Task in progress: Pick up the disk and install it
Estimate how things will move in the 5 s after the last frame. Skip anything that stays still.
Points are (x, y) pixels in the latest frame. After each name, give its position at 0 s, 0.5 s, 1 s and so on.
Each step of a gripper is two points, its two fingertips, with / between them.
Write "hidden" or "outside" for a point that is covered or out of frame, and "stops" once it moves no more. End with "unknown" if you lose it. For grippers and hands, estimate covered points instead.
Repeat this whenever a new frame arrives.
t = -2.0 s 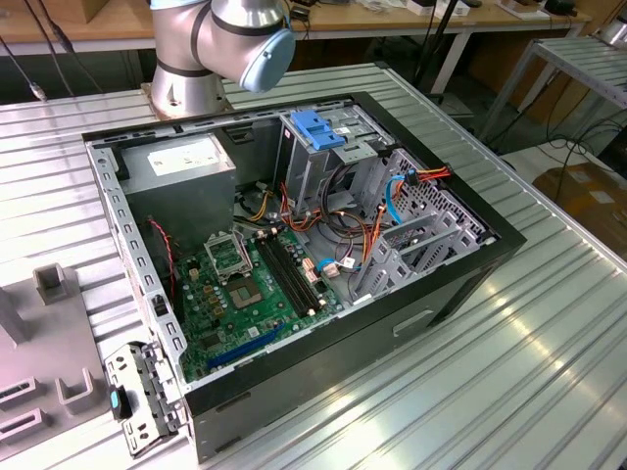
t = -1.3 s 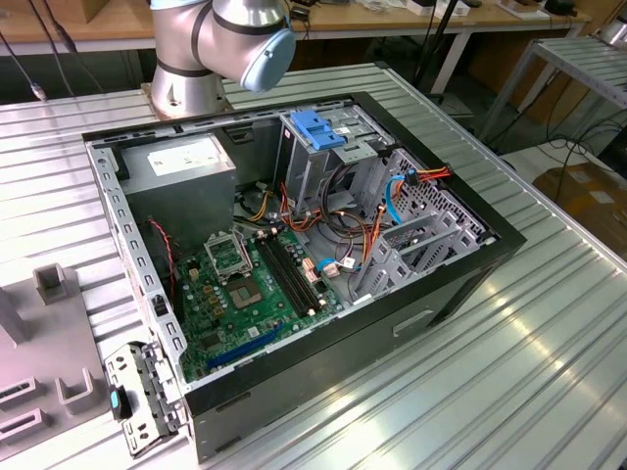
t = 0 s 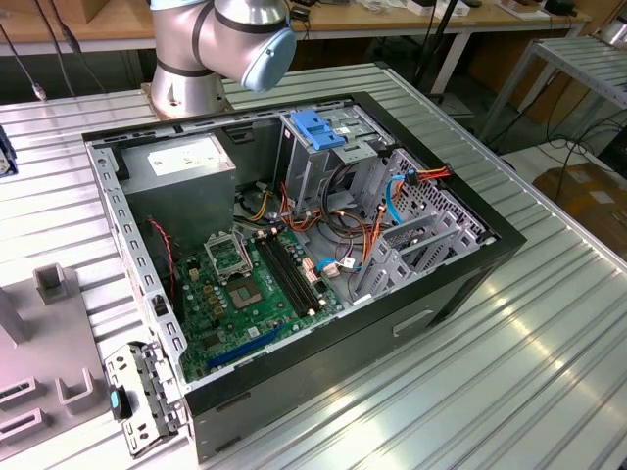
hard disk in blue caddy: (4, 153) (5, 147) (7, 139) (8, 129) (10, 120) (12, 113) (14, 107) (16, 100) (19, 96) (23, 95) (28, 94)

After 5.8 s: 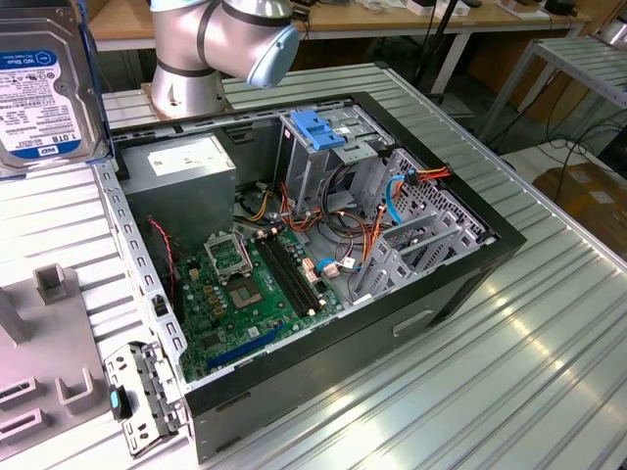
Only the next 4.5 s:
hard disk in blue caddy: (34, 92) (42, 91) (50, 91) (58, 90) (67, 90) (75, 90) (83, 89) (91, 89) (100, 90) (109, 90)
gripper: outside outside outside outside/(2, 72) (7, 52)/(13, 72) (20, 52)/(26, 71) (29, 52)/(36, 71) (38, 52)/(45, 71) (48, 53)/(56, 72) (59, 54)/(67, 73)

